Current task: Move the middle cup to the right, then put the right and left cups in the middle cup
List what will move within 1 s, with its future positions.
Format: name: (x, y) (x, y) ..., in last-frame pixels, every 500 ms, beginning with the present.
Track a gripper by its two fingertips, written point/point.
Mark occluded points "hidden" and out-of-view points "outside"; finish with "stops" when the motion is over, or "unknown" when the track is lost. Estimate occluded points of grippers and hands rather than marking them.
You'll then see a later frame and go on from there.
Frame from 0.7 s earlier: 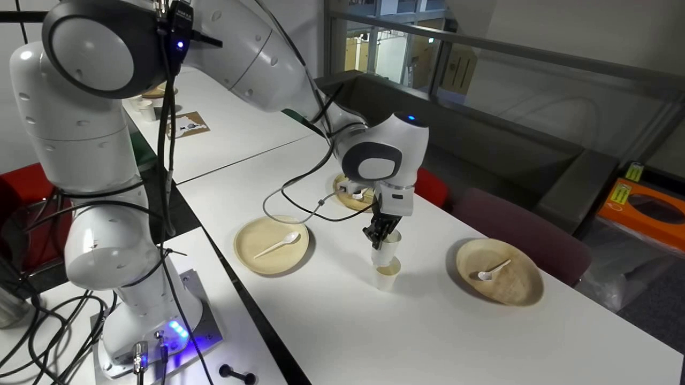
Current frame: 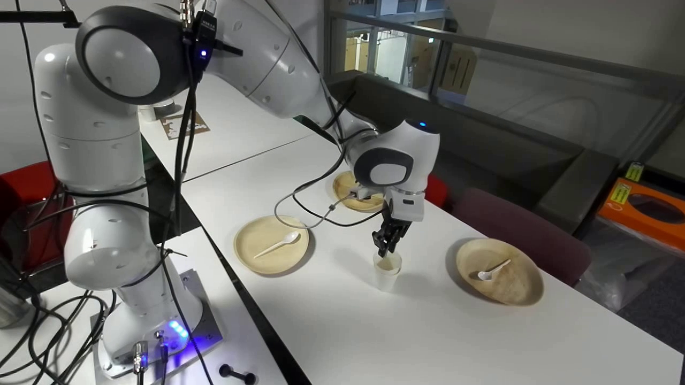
gripper: (383, 258)/(390, 252) (375, 249)/(391, 235) (343, 202)/(351, 188)

